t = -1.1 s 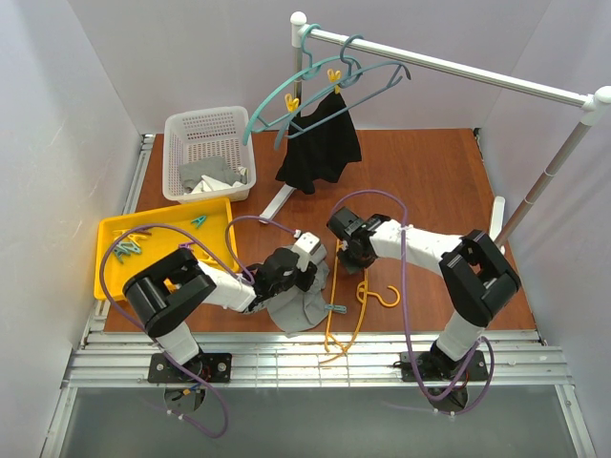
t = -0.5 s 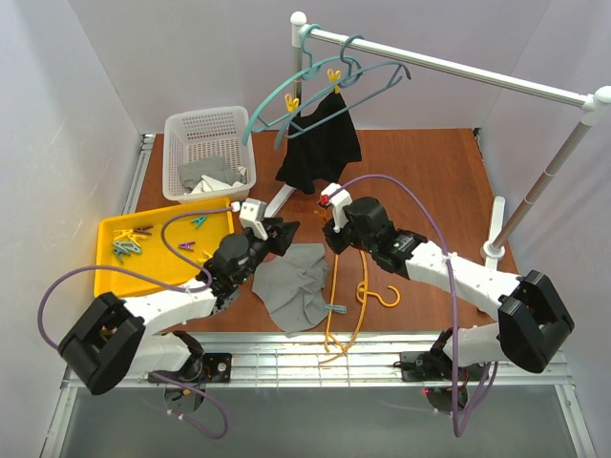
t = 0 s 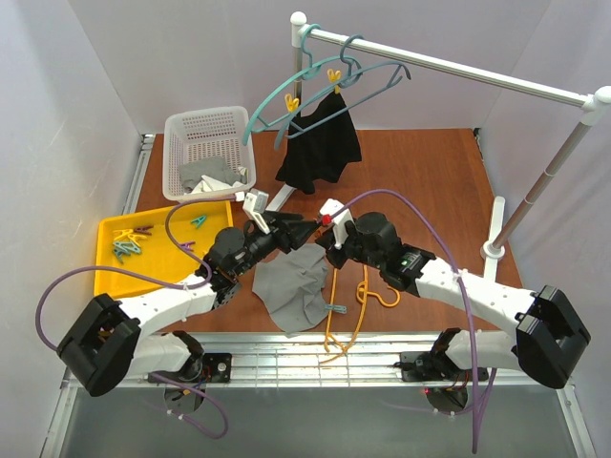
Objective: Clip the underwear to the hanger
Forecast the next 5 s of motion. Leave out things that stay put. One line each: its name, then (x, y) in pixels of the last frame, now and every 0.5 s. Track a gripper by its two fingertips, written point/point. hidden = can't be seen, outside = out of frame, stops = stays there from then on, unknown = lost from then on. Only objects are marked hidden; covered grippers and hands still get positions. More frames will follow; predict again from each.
orange clothespin: (318, 227) (312, 232) (307, 237) (303, 244) (309, 247) (311, 245) (313, 242) (315, 239) (314, 233) (314, 232) (327, 252)
left gripper: (304, 217)/(319, 223) (307, 219)/(317, 224) (311, 222)/(315, 225) (310, 226)/(312, 230) (317, 228)/(319, 233) (320, 224)/(321, 229) (320, 221)/(322, 226) (321, 219)/(323, 224) (315, 216)/(323, 222) (295, 222)/(312, 232) (295, 252)/(311, 262)
right gripper: (317, 240)/(335, 266) (323, 242)/(323, 262) (330, 243)/(311, 258) (337, 224)/(313, 260) (330, 232)/(311, 270) (322, 231)/(302, 265) (317, 234)/(299, 258) (318, 235)/(308, 245) (319, 236)/(314, 241) (321, 240)/(318, 244) (335, 254)/(332, 261)

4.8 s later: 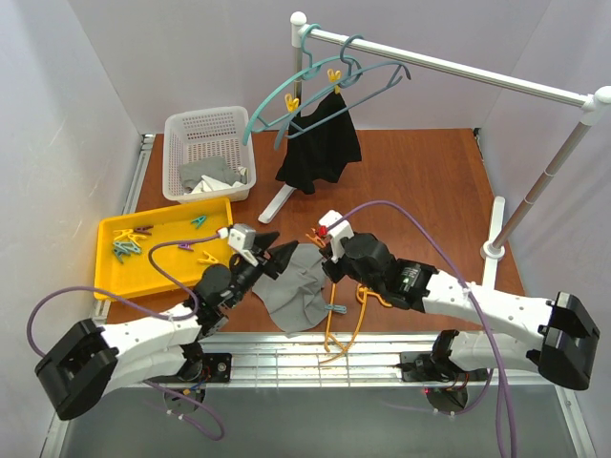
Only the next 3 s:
orange hanger: (351, 295) (351, 295) (351, 295) (346, 294) (338, 292) stops
orange clothespin: (316, 239) (334, 263) (343, 273) (347, 277) (348, 281) (343, 269) (339, 263)
teal clothespin: (335, 308) (335, 308) (335, 308) (327, 308) (315, 306) stops
left gripper: (280, 233)/(298, 242) (319, 264)/(330, 275) (339, 277)/(337, 295) (336, 280)/(328, 304) (326, 281)/(319, 308) stops
right gripper: (324, 244)/(320, 249) (342, 266)/(339, 274) (350, 277)/(347, 285) (353, 282)/(350, 290) (355, 286)/(351, 295) (350, 276)/(346, 284) (345, 271)/(342, 277)

